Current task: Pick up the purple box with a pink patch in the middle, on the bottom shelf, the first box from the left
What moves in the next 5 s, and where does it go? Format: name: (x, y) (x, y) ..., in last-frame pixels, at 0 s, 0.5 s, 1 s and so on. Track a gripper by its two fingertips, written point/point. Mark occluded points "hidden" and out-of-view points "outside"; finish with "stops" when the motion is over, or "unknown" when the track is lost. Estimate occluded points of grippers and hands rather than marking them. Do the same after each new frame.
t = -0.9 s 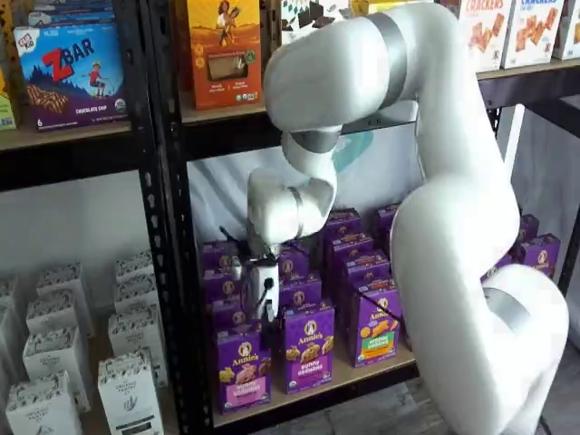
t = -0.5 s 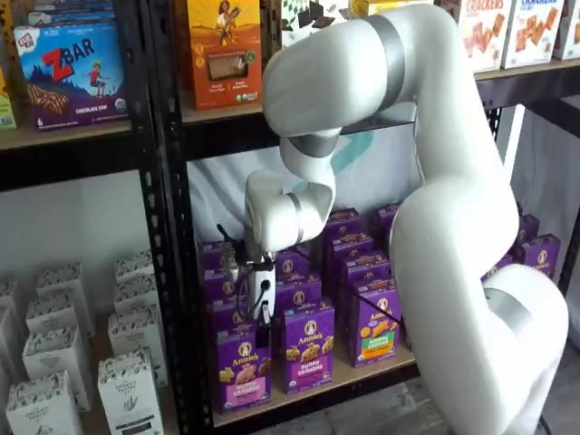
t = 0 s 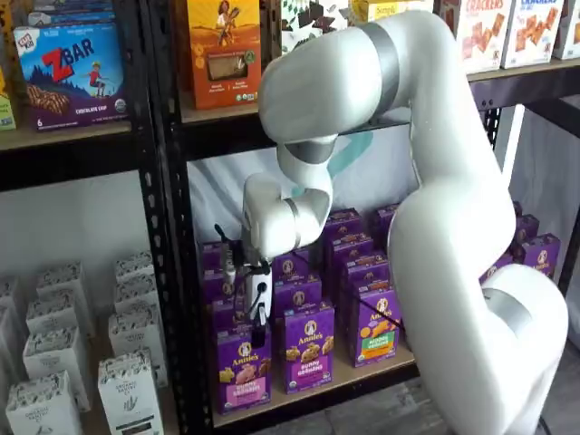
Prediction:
robot gripper: (258, 347)/(254, 330) (259, 347)/(254, 330) (258, 351)/(253, 334) (257, 356)/(252, 339) (255, 364)/(250, 346) (254, 368)/(249, 350) (254, 369)/(249, 351) (254, 369)/(249, 353) (254, 368)/(250, 354) stops

